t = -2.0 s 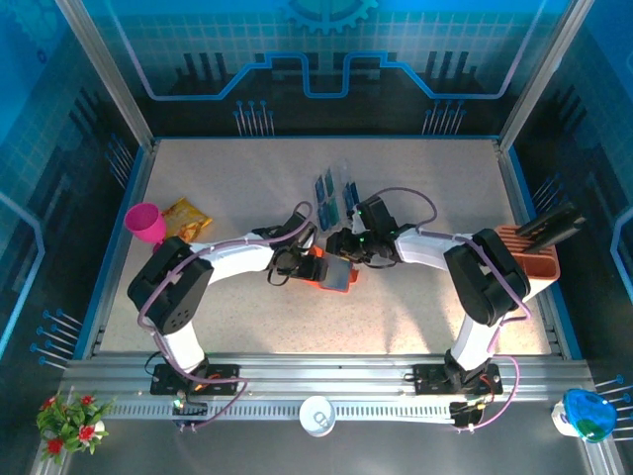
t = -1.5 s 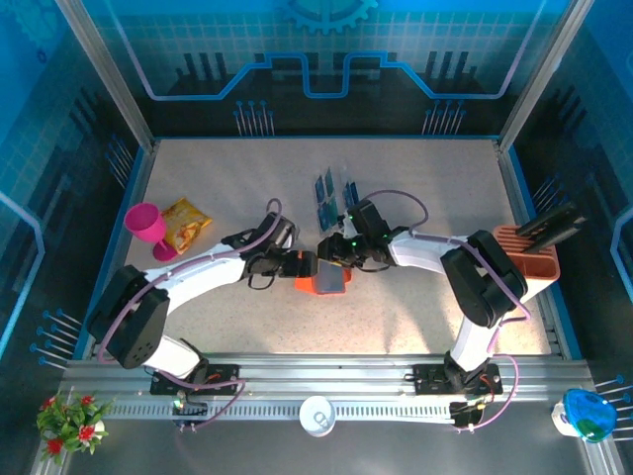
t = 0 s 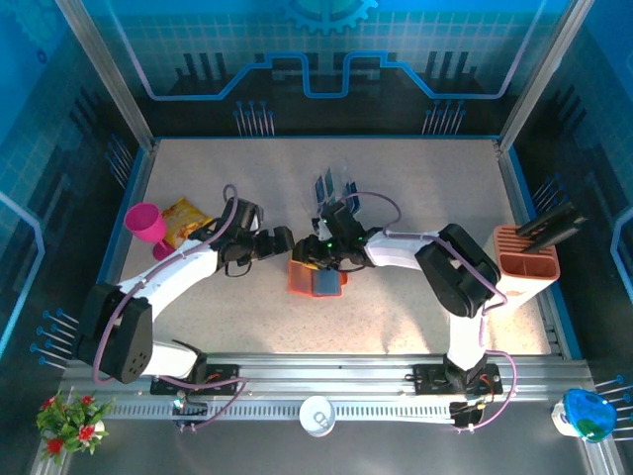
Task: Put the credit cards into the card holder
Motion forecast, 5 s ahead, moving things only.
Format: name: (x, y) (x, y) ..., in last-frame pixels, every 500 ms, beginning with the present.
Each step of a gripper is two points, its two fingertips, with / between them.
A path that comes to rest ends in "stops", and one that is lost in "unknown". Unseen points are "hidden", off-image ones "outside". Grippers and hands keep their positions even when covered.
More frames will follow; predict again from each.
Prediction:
robot's left gripper: (259, 253)/(289, 243) (262, 261)/(292, 252) (274, 267)/(304, 262) (270, 275)/(301, 272) stops
robot's right gripper: (293, 259)/(303, 263) (306, 262)/(311, 264) (307, 262)/(309, 263) (320, 242)/(326, 246) (330, 193)/(342, 196) (327, 204)/(338, 202) (338, 192)/(349, 190) (344, 199)/(353, 197) (349, 197)/(351, 197) (349, 192)/(350, 192) (349, 192)/(349, 192)

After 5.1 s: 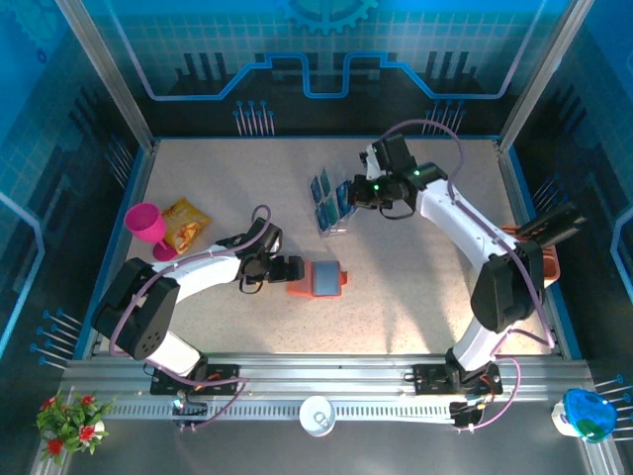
blue credit card: (344, 198) (347, 239) (337, 251) (328, 260) (318, 266) (318, 269) (315, 270) (314, 273) (313, 277) (313, 279) (308, 280)
robot's left gripper: (267, 276)/(298, 273) (262, 278)/(294, 276) (253, 280)/(286, 279) (252, 280)/(285, 279) (251, 282)/(284, 282) stops
robot's right gripper: (349, 199)/(350, 199) (353, 243)/(354, 244) (346, 257)/(346, 257) (333, 259)/(333, 259) (326, 267)/(326, 268) (324, 271)/(325, 271) (322, 272)/(322, 272) (322, 274)/(322, 274) (321, 278)/(321, 278) (321, 281)/(321, 281) (317, 281)/(317, 281)

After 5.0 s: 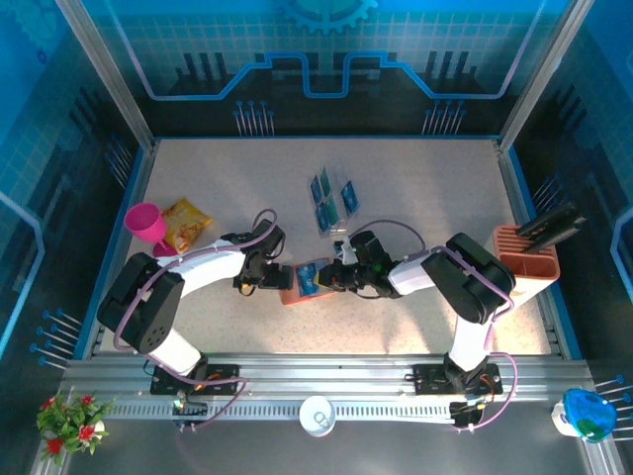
robot's left gripper: (251, 282)/(284, 284) (251, 282)/(285, 285) (251, 282)/(285, 285) (251, 282)/(285, 285) (252, 282)/(285, 284) (257, 277)/(290, 279) (261, 272)/(294, 274) (261, 275)/(294, 277) (260, 276)/(293, 278) (261, 276)/(293, 278) (263, 272)/(296, 274)
robot's right gripper: (316, 281)/(317, 281) (316, 274)/(323, 275) (314, 275)/(315, 275) (303, 282)/(304, 282) (328, 261)/(341, 262) (340, 272)/(341, 272) (351, 269)/(351, 269) (342, 255)/(343, 255) (316, 264)/(316, 264) (315, 270)/(315, 270) (309, 271)/(309, 271)

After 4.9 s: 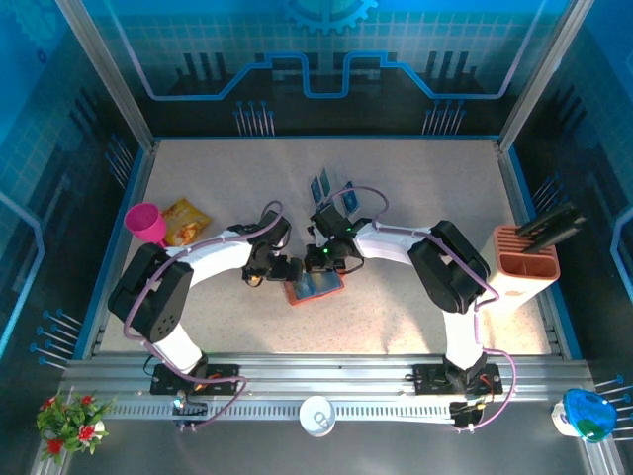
orange card holder with clear sleeves: (314, 282) (314, 280) (316, 279) (319, 278) (323, 277) stops
blue credit card: (303, 283) (304, 282) (306, 280) (309, 278) (314, 276) (318, 274) (318, 274) (316, 275) stops
robot's left gripper: (261, 275)/(294, 277) (265, 269)/(298, 271) (266, 267)/(299, 268) (268, 266)/(300, 267) (273, 263)/(305, 263) (273, 263)/(305, 263) (269, 271)/(302, 271) (266, 275)/(299, 276) stops
robot's right gripper: (309, 271)/(309, 271) (313, 258)/(318, 258) (333, 257)/(345, 257) (342, 266)/(343, 266) (361, 269)/(361, 269) (359, 269)/(367, 270) (348, 261)/(351, 261) (330, 269)/(331, 269) (327, 271)/(327, 271) (321, 272)/(322, 272) (320, 271)/(321, 271)

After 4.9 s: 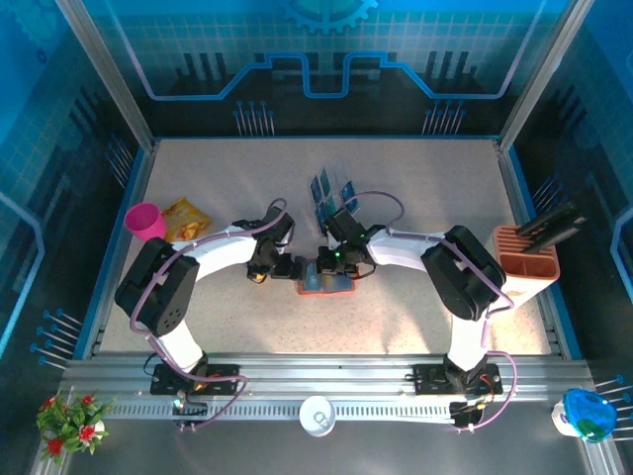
robot's left gripper: (266, 275)/(298, 277) (266, 275)/(298, 277) (266, 275)/(298, 277) (264, 272)/(296, 273) (259, 266)/(292, 264) (262, 260)/(294, 258) (265, 272)/(298, 271) (265, 275)/(298, 274) (264, 275)/(297, 274) (263, 260)/(295, 257) (294, 255)/(327, 253)
robot's right gripper: (320, 272)/(320, 272) (324, 269)/(324, 269) (322, 273)/(322, 273) (327, 261)/(327, 261) (329, 264)/(329, 264) (330, 267)/(330, 267) (328, 276)/(329, 276) (327, 280)/(327, 280) (323, 280)/(324, 280) (338, 256)/(339, 256) (348, 262)/(348, 262)

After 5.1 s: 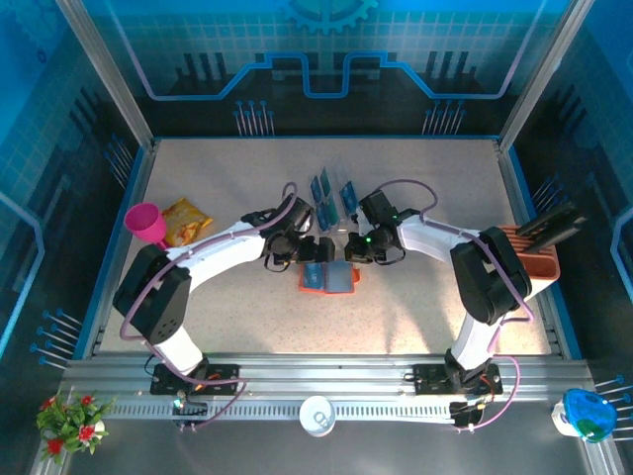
robot's left gripper: (296, 259)/(328, 257) (296, 264)/(328, 263) (297, 266)/(329, 267) (296, 269)/(328, 272) (296, 270)/(325, 273) (295, 268)/(326, 271) (306, 262)/(337, 267) (302, 272)/(333, 277) (298, 274)/(327, 279) stops
robot's right gripper: (347, 260)/(348, 260) (344, 259)/(344, 259) (339, 268)/(339, 268) (336, 267)/(336, 267) (336, 258)/(340, 259) (346, 263)/(347, 263) (347, 265)/(347, 265) (342, 268)/(342, 268) (339, 268)/(340, 268) (337, 255)/(345, 257) (337, 263)/(347, 266)

